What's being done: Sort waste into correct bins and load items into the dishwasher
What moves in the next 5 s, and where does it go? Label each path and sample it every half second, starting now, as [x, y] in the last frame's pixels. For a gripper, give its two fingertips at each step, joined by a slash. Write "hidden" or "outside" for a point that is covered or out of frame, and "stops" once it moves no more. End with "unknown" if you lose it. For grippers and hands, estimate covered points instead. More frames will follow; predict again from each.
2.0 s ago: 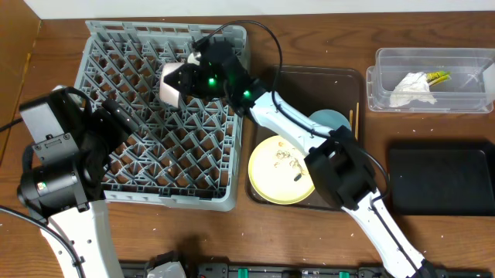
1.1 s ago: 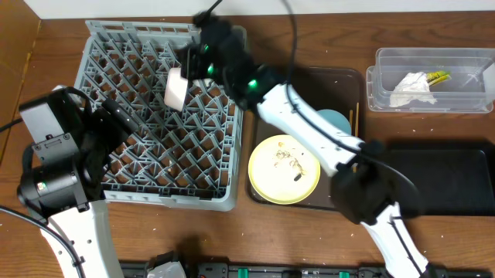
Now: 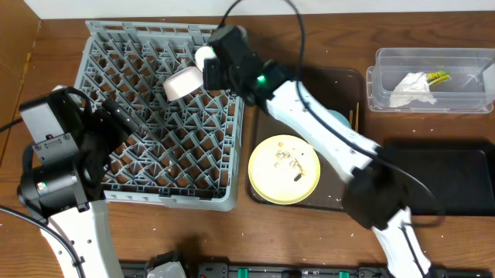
light blue bowl: [327, 131] [327, 131] [327, 131] [327, 130] [307, 114] [211, 66] [147, 110] [148, 113] [147, 112] [148, 111] [166, 118]
right gripper: [206, 85]/[206, 65] [248, 106]/[255, 94] [290, 127]/[303, 123] [299, 133]/[311, 131] [285, 120]/[290, 118] [199, 76]/[201, 71] [135, 119]/[140, 114] [135, 119]/[140, 115] [133, 117]/[138, 113] [134, 121]/[140, 114] [169, 123]/[172, 102]

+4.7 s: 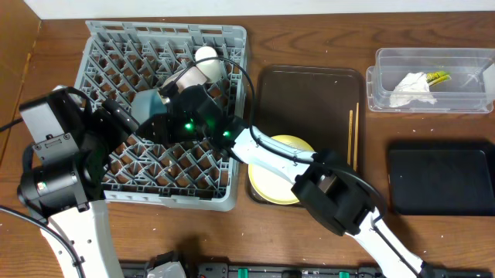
light blue bowl: [148, 110] [178, 124] stops
wooden chopstick: [349, 153] [349, 153] [349, 153] [349, 153] [349, 153] [349, 153] [346, 153] [341, 153] [286, 107] [239, 92] [231, 93]
right gripper: [137, 133]/[145, 118] [191, 116]/[189, 91] [248, 127]/[256, 115] [298, 136]/[313, 135] [320, 138]/[333, 137] [341, 139]/[353, 139] [342, 141]/[350, 141] [340, 144]/[344, 144] [284, 103]/[287, 99] [238, 89]/[240, 84] [222, 93]/[224, 79]

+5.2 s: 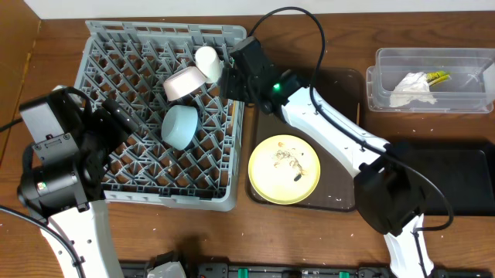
wooden chopstick: [357, 145] [357, 145] [357, 145] [356, 145] [321, 116] [277, 80] [243, 67] [225, 86] [227, 92] [228, 98] [228, 99]
right gripper: [223, 94]/[225, 74] [313, 98]/[334, 99] [342, 136]/[362, 138] [351, 148]/[359, 149] [318, 121]/[322, 120] [274, 87]/[277, 83] [240, 76]/[242, 71] [222, 95]/[225, 88] [222, 93]/[228, 83] [222, 91]/[231, 77] [273, 84]/[279, 68]

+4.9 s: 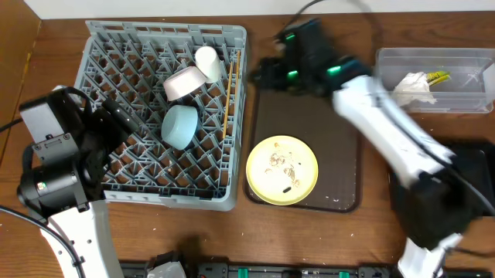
yellow plate: [282, 170] [282, 170] [282, 170] [282, 170] [287, 170] [299, 171] [311, 167] [320, 147] stops
rice and food scraps: [283, 168] [283, 168] [283, 168] [283, 168] [288, 169] [300, 170] [311, 166] [317, 147] stops
right gripper: [252, 82]/[257, 68] [355, 95]/[367, 69] [374, 118]/[387, 94] [339, 148]/[346, 134] [320, 166]/[324, 159] [327, 167]/[330, 161] [335, 162]/[337, 156] [336, 136]/[339, 125] [301, 140]/[304, 126] [283, 161]/[293, 149] [281, 168]/[293, 156]

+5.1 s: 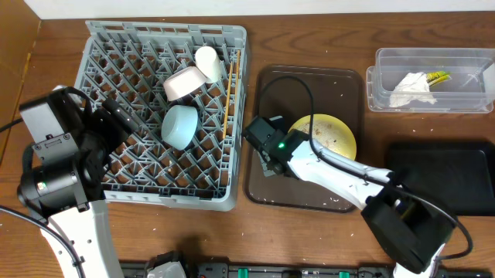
yellow plate: [320, 148] [323, 147] [325, 146] [325, 146] [324, 146] [323, 146] [322, 149] [325, 153] [331, 152] [337, 149] [361, 147]
rice and food scraps: [319, 147] [321, 145] [323, 144] [323, 144] [322, 144] [321, 144] [320, 148] [323, 151] [329, 150] [334, 147] [358, 146]
right gripper: [282, 168]/[294, 156] [286, 164]/[294, 157] [288, 158]/[294, 153] [288, 159]/[294, 153] [287, 160]/[294, 154] [286, 161]/[293, 154] [287, 161]/[293, 156] [290, 161]/[295, 157] [296, 157]/[301, 153] [302, 153]/[306, 149] [323, 143]/[327, 139]

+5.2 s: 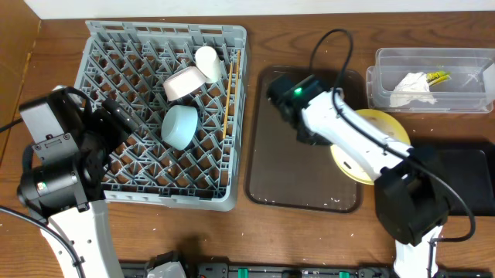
yellow plate: [370, 147] [403, 150] [427, 155] [433, 158] [437, 157] [454, 156] [449, 152] [443, 149] [439, 148] [435, 142] [433, 136]
rice and food scraps: [368, 146] [401, 150] [432, 157] [446, 162] [449, 165] [464, 173] [465, 176] [460, 176] [455, 175] [452, 175] [450, 175]
right gripper: [331, 139]/[336, 135] [379, 131]/[384, 128] [418, 127]/[423, 124] [431, 126]/[436, 123] [438, 125]/[437, 122] [458, 123]/[455, 118] [457, 121]/[453, 116] [455, 120]/[451, 116] [453, 120]/[449, 115] [452, 119]/[448, 113] [451, 116]/[448, 110]

